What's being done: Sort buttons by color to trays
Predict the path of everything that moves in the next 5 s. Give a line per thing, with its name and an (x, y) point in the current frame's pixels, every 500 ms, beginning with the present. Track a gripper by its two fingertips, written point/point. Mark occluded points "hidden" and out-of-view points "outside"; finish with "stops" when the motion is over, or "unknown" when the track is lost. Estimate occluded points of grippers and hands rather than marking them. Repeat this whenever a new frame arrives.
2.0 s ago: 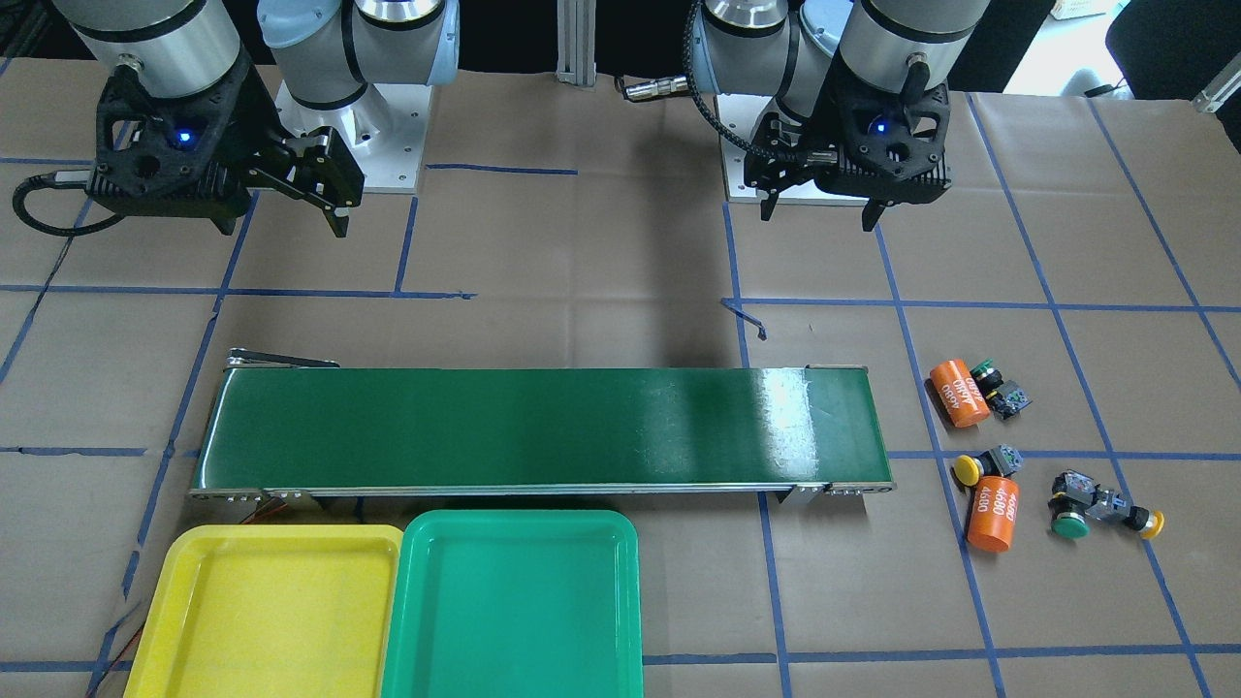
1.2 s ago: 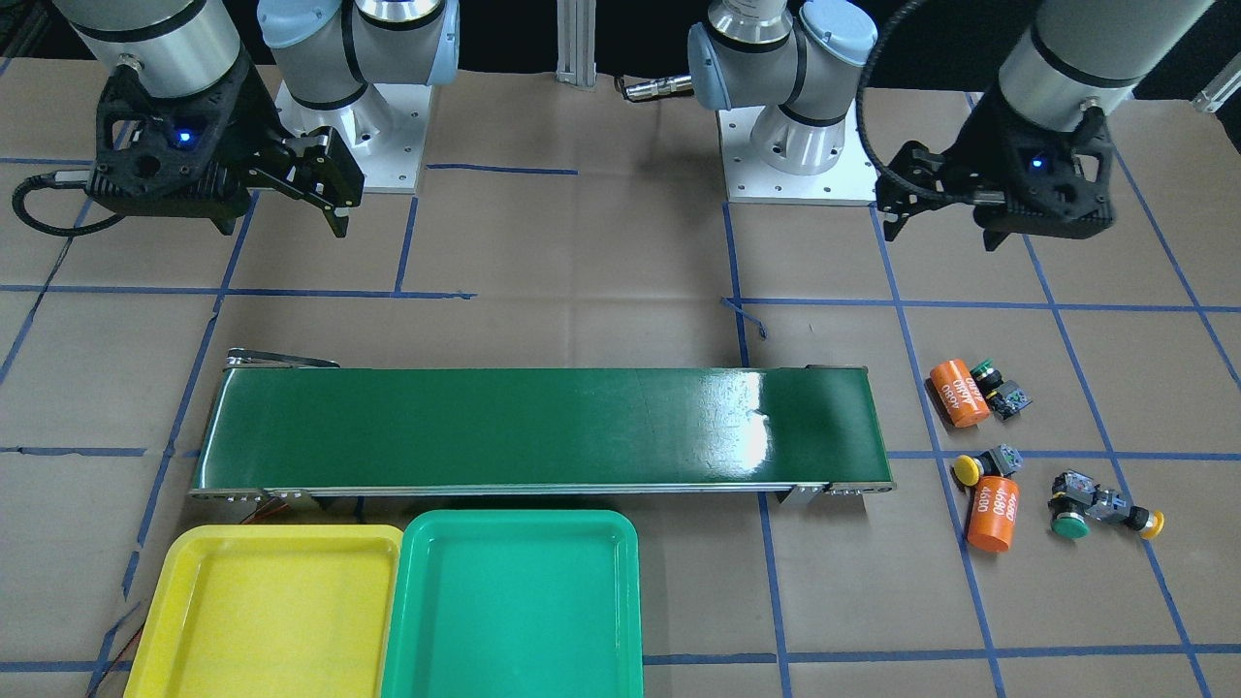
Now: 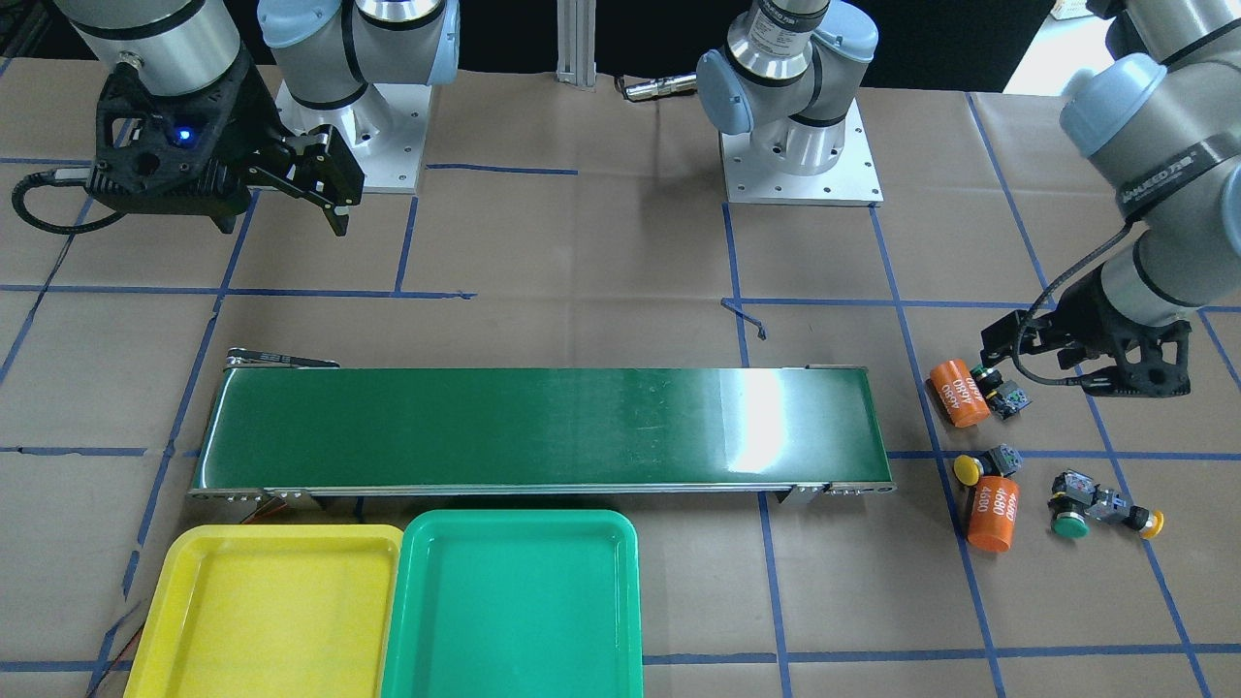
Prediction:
orange cylinder: (958, 392) (958, 392) (959, 392) (960, 392) (916, 398) (872, 404) (833, 409) (809, 409) (785, 409) (751, 409) (709, 409)
robot's left gripper: (1037, 374)/(970, 374) (1004, 396)/(943, 396) (983, 397)/(940, 397) (972, 398)/(940, 398) (989, 413)/(953, 411) (920, 415)/(882, 398) (843, 414)/(816, 383) (802, 431)/(792, 394) (800, 431)/(791, 377) (887, 443)/(847, 379) (1013, 487)/(942, 439)
robot's right gripper: (340, 231)/(237, 228) (340, 231)/(238, 228) (341, 231)/(238, 228) (341, 231)/(238, 228) (340, 231)/(238, 228) (340, 231)/(238, 228) (340, 231)/(238, 228) (345, 222)/(241, 226) (378, 198)/(283, 234) (424, 178)/(362, 240) (418, 185)/(397, 261)

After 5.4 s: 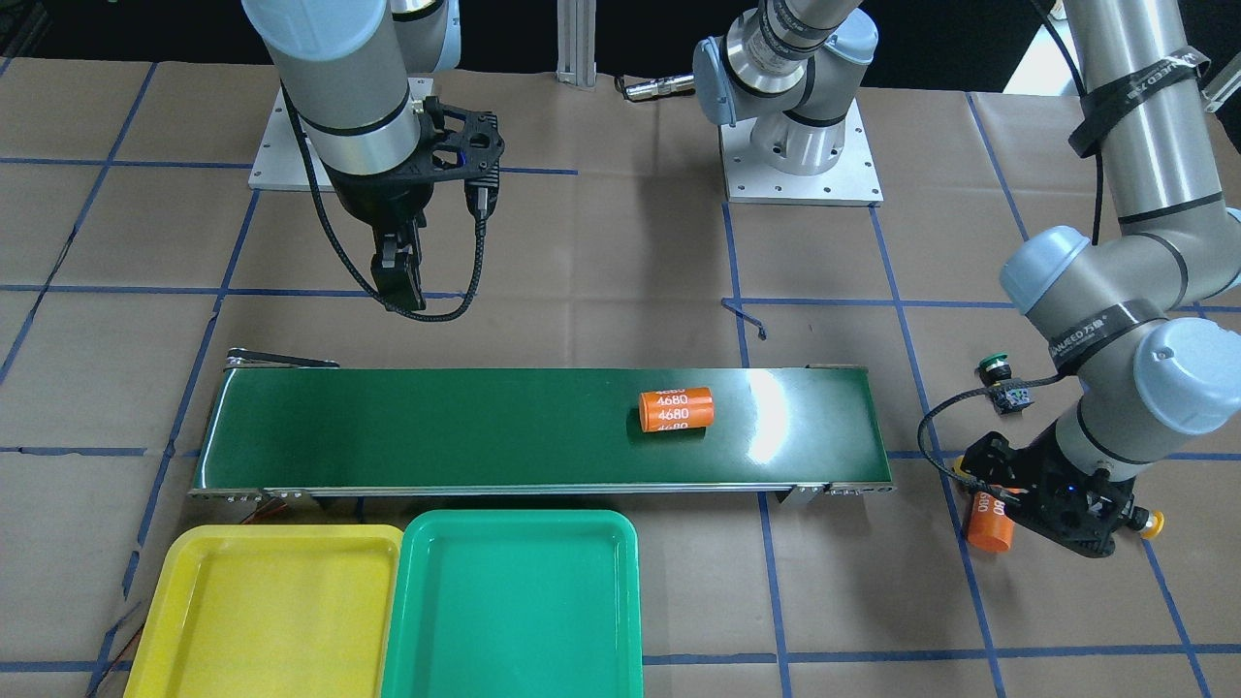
orange cylinder: (677, 409) (635, 410) (595, 411) (556, 410) (517, 409) (481, 409) (445, 409) (400, 409) (351, 408) (302, 407) (257, 407)
orange cylinder: (993, 512) (997, 519) (981, 513) (919, 479) (857, 445) (814, 428) (771, 412) (726, 407) (680, 411) (635, 413) (593, 413)
robot's left gripper: (1048, 524)/(972, 487) (1032, 531)/(966, 501) (1017, 527)/(979, 509) (989, 513)/(955, 484) (866, 461)/(848, 425) (806, 439)/(796, 399) (837, 445)/(810, 379) (957, 445)/(910, 384) (1011, 475)/(965, 415) (1003, 497)/(963, 438) (995, 490)/(964, 444)
robot's right gripper: (418, 229)/(414, 304) (422, 255)/(422, 327) (422, 248)/(416, 320) (421, 248)/(413, 319) (422, 247)/(412, 318) (423, 247)/(412, 319) (424, 247)/(413, 318) (425, 246)/(416, 318) (431, 258)/(422, 329) (480, 309)/(474, 379) (492, 314)/(485, 383)

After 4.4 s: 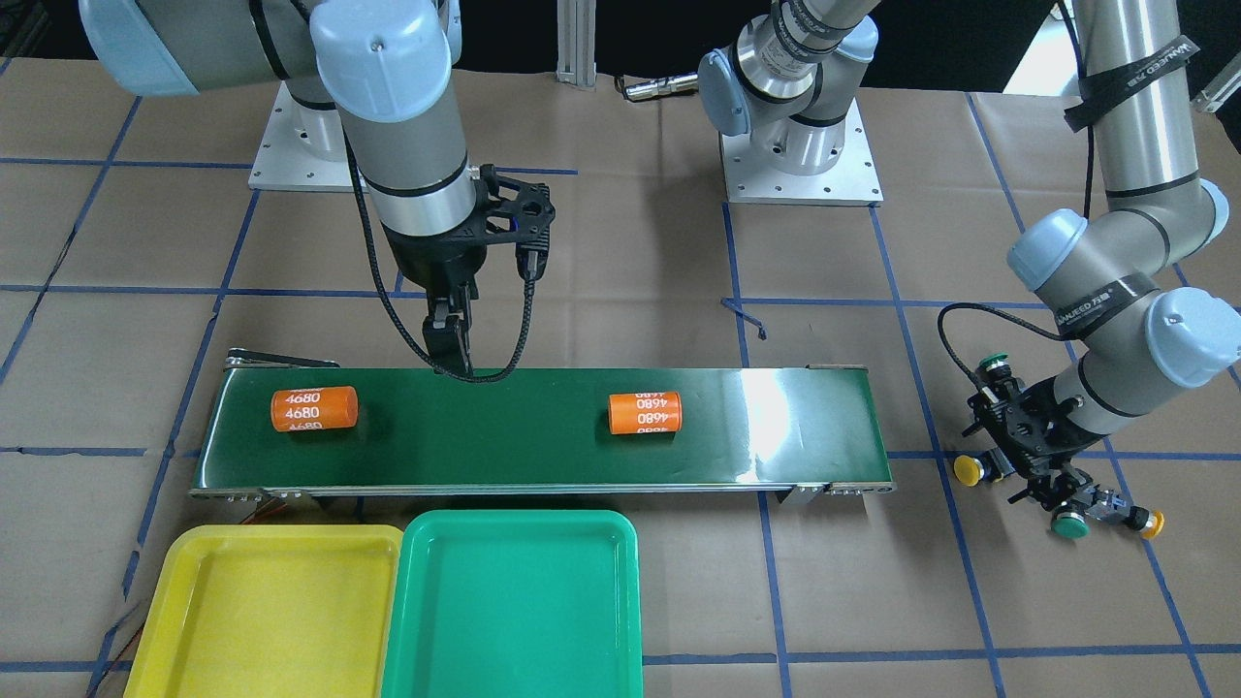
orange cylinder: (314, 407) (269, 407) (223, 407) (183, 412) (154, 426) (125, 440) (114, 446) stops
orange cylinder: (646, 413) (604, 413) (562, 413) (520, 413) (477, 413) (433, 413) (391, 412) (350, 411) (312, 409) (274, 408) (230, 404)
yellow push button: (987, 465) (983, 459) (980, 452) (952, 443) (872, 429) (793, 415) (739, 409) (702, 409) (668, 410) (633, 411) (590, 412)
robot's left gripper: (1008, 496)/(966, 436) (997, 494)/(962, 441) (992, 480)/(974, 454) (950, 455)/(933, 427) (832, 434)/(823, 404) (798, 428)/(790, 391) (904, 438)/(871, 373) (1020, 414)/(965, 366) (1048, 394)/(987, 370) (1019, 395)/(978, 384) (1020, 396)/(990, 388)
robot's right gripper: (467, 299)/(460, 369) (492, 318)/(485, 387) (484, 277)/(477, 346) (472, 241)/(464, 313) (472, 239)/(464, 312) (472, 241)/(464, 313) (474, 248)/(466, 320) (501, 295)/(488, 365) (543, 323)/(534, 391) (596, 354)/(589, 418) (588, 367)/(584, 431)

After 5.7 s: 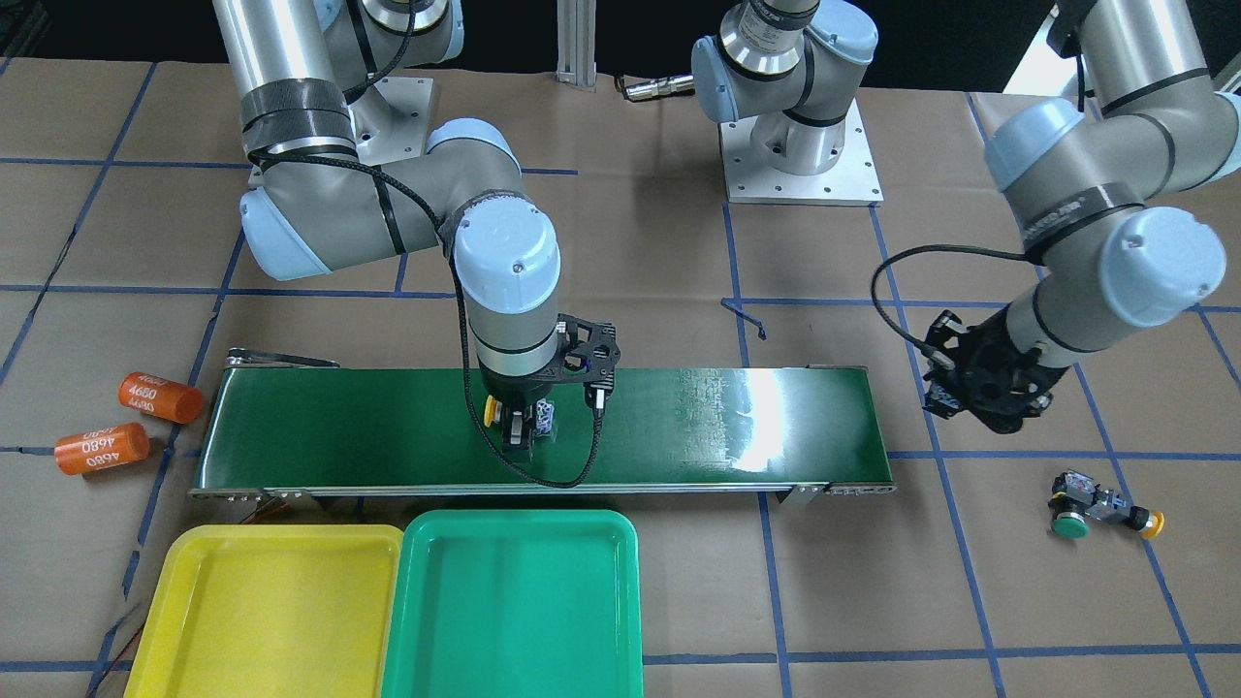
orange cylinder: (161, 397) (175, 377) (188, 357) (198, 343) hidden hidden hidden hidden (198, 343) stops
yellow push button: (520, 413) (476, 412) (433, 412) (384, 441) (320, 539) (278, 608) (288, 606) stops
green push button: (946, 392) (884, 402) (821, 413) (765, 422) (725, 425) (685, 427) (645, 427) (606, 426) (566, 425) (523, 425) (480, 425)
green push button: (1072, 504) (1072, 504) (1072, 504) (1072, 504) (1072, 504) (1072, 504) (1072, 504) (1072, 504) (1062, 499) (1023, 480) (984, 462)
robot's left gripper: (959, 402)/(929, 377) (839, 410)/(824, 376) (798, 434)/(792, 399) (829, 452)/(810, 386) (1003, 443)/(945, 386) (1085, 451)/(1020, 407) (1105, 488)/(1039, 447) (1130, 527)/(1060, 484) (1097, 534)/(1037, 492) (1065, 519)/(1039, 499) (1026, 491)/(1000, 467)
robot's right gripper: (529, 398)/(523, 451) (484, 413)/(480, 447) (446, 406)/(442, 435) (379, 408)/(374, 439) (292, 503)/(287, 539) (282, 590)/(275, 634) (288, 542)/(269, 630) (380, 423)/(362, 507) (487, 375)/(468, 452) (534, 373)/(532, 444) (496, 392)/(506, 457)

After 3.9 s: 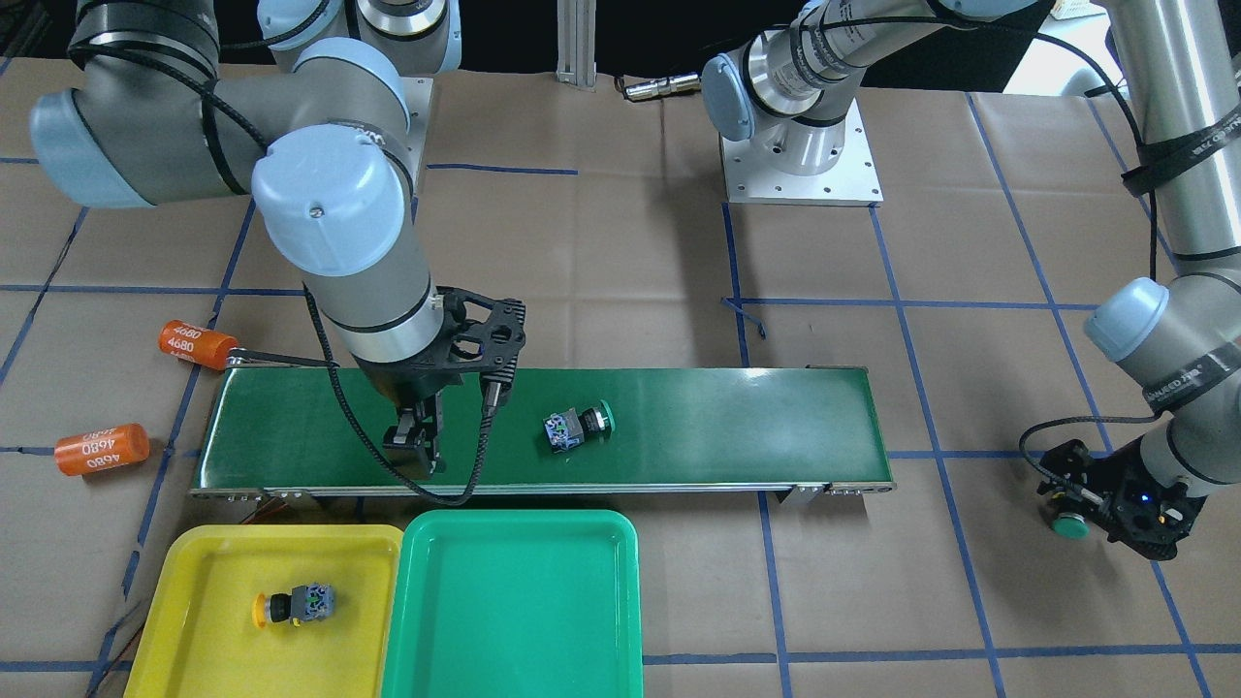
green push button: (578, 425) (535, 425) (491, 425) (445, 428) (392, 441) (340, 453) (408, 497) (483, 543) (537, 576) stops
green push button: (1072, 504) (1033, 485) (994, 467) (942, 449) (858, 434) (773, 419) (732, 419) (692, 419) (648, 419) (605, 419) (563, 419)
robot's left gripper: (1105, 533)/(1041, 490) (1075, 525)/(1038, 498) (1046, 502)/(1020, 480) (915, 459)/(898, 431) (792, 433)/(785, 403) (813, 444)/(797, 385) (934, 459)/(908, 390) (1027, 486)/(1016, 416) (1093, 517)/(1093, 453) (1104, 530)/(1107, 470) (1098, 519)/(1099, 477)
robot's right gripper: (457, 384)/(439, 463) (535, 368)/(525, 440) (508, 389)/(518, 454) (461, 404)/(468, 466) (407, 432)/(409, 465) (351, 448)/(351, 473) (395, 499)/(395, 526) (520, 544)/(522, 575) (516, 517)/(520, 581) (489, 395)/(486, 476) (494, 363)/(480, 441)

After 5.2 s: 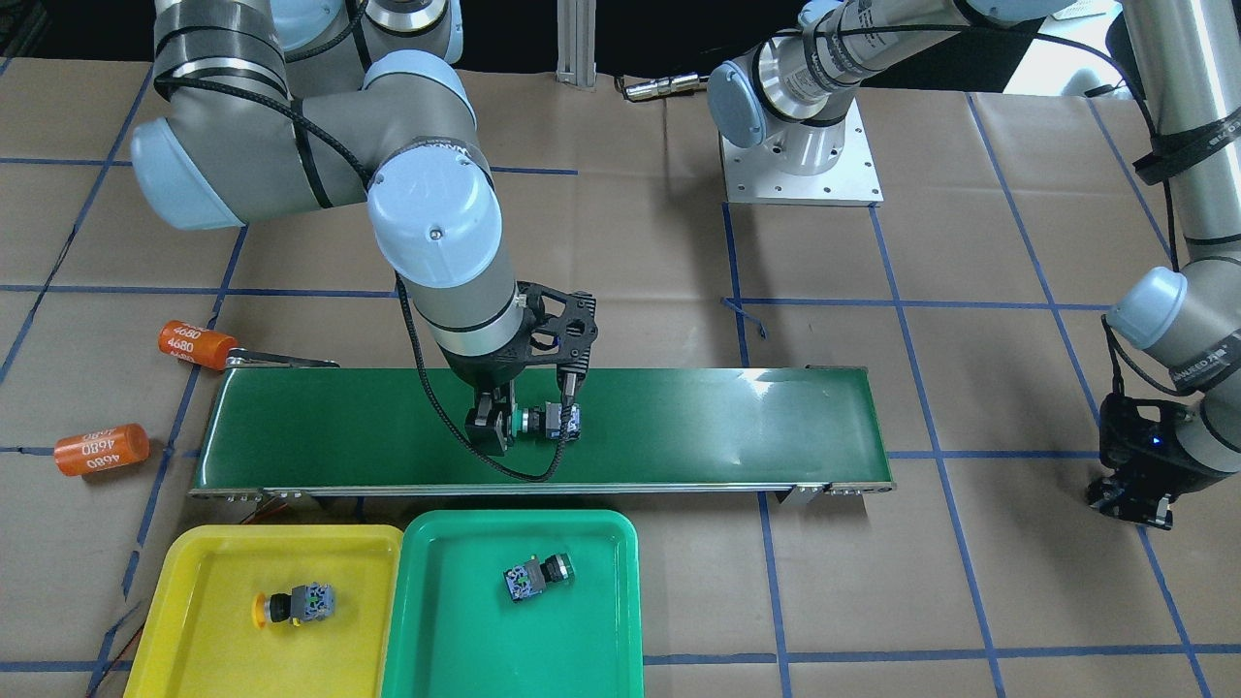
green push button: (545, 419) (506, 420) (468, 421) (410, 436) (351, 452) (359, 517) (455, 607) (509, 639) (517, 634) stops
yellow push button: (1125, 504) (1061, 479) (998, 454) (908, 440) (819, 426) (760, 422) (717, 424) (674, 425) (632, 425) (590, 425) (547, 426)
robot's left gripper: (1105, 513)/(1105, 486) (1092, 489)/(1087, 465) (974, 464)/(967, 438) (842, 443)/(835, 418) (805, 443)/(791, 399) (838, 384)/(787, 329) (874, 282)/(796, 251) (887, 256)/(800, 244) (884, 266)/(796, 261) stops
robot's right gripper: (514, 363)/(500, 439) (517, 383)/(514, 451) (475, 395)/(471, 462) (422, 424)/(418, 456) (348, 436)/(342, 467) (348, 505)/(341, 540) (455, 602)/(451, 640) (514, 587)/(510, 655) (463, 449)/(455, 536) (426, 326)/(416, 403) (481, 357)/(469, 428)

